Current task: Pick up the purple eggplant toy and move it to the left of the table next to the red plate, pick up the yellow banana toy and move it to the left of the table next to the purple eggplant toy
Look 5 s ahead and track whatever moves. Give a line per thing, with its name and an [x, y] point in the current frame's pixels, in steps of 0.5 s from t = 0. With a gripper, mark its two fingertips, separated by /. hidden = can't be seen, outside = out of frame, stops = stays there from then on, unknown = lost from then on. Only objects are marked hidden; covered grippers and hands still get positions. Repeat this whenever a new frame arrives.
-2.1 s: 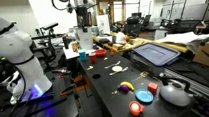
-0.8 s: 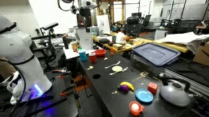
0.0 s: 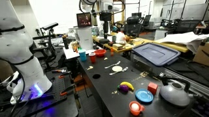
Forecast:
purple eggplant toy: [123, 88] [123, 88] [123, 88] [123, 88] [123, 88] [123, 88] [123, 89] [123, 91] [121, 89] [118, 85] [115, 82]
gripper: [106, 38]/[105, 37] [112, 49]/[112, 46] [111, 60]/[113, 57] [109, 71]/[113, 67] [109, 71]/[113, 67] [113, 80]/[117, 75] [118, 94]/[123, 87] [121, 95]/[126, 88] [124, 94]/[127, 90] [124, 94]/[126, 90] [117, 86]/[118, 83]

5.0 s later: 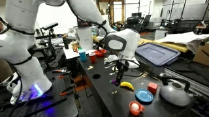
purple eggplant toy: [115, 82] [110, 74] [107, 70] [104, 66] [102, 62] [101, 58] [101, 56] [100, 55] [98, 54] [97, 53] [98, 57]
gripper: [117, 86]/[118, 83] [113, 77]/[113, 75] [110, 73]/[109, 70] [107, 68]/[105, 66] [104, 63]/[102, 62] [103, 59]/[102, 58] [103, 57]/[102, 55] [103, 55]/[102, 54] [101, 55]/[100, 53] [99, 54]/[97, 52] [99, 53]/[97, 50]

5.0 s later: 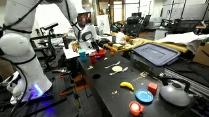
yellow banana toy: [127, 85] [127, 85] [127, 85] [127, 85] [127, 85] [127, 85] [127, 85] [127, 85] [127, 85] [126, 86] [123, 80]
gripper: [99, 53]/[97, 50] [102, 53]/[99, 49] [107, 52]/[105, 48] [114, 52]/[113, 48] [117, 55]/[117, 53] [121, 63]/[123, 59] [124, 78]/[129, 74] [124, 87]/[131, 82] [127, 89]/[132, 84] [128, 90]/[130, 87] [126, 85]/[128, 83]

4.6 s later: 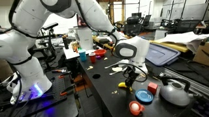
yellow banana toy: [125, 86] [123, 79] [119, 70] [115, 64] [111, 60] [108, 58] [108, 55] [106, 54] [103, 54] [99, 55] [99, 56]
gripper: [128, 89]/[130, 87] [126, 83]/[127, 81] [123, 73]/[123, 71] [117, 65]/[118, 64] [114, 62]/[114, 61] [110, 59]/[110, 58] [111, 56]/[111, 55] [109, 55]/[109, 53] [106, 55]/[106, 54] [101, 56]/[102, 55] [99, 56]/[100, 55]

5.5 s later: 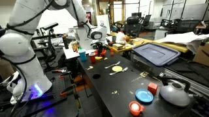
gripper: [99, 56]/[101, 53] [103, 56]/[105, 51] [110, 57]/[111, 53] [116, 61]/[117, 56] [116, 64]/[116, 62] [113, 63]/[112, 62] [111, 59]/[108, 58] [107, 53]/[102, 53] [100, 46]/[95, 46] [97, 41]/[93, 41] [96, 37]/[92, 36]

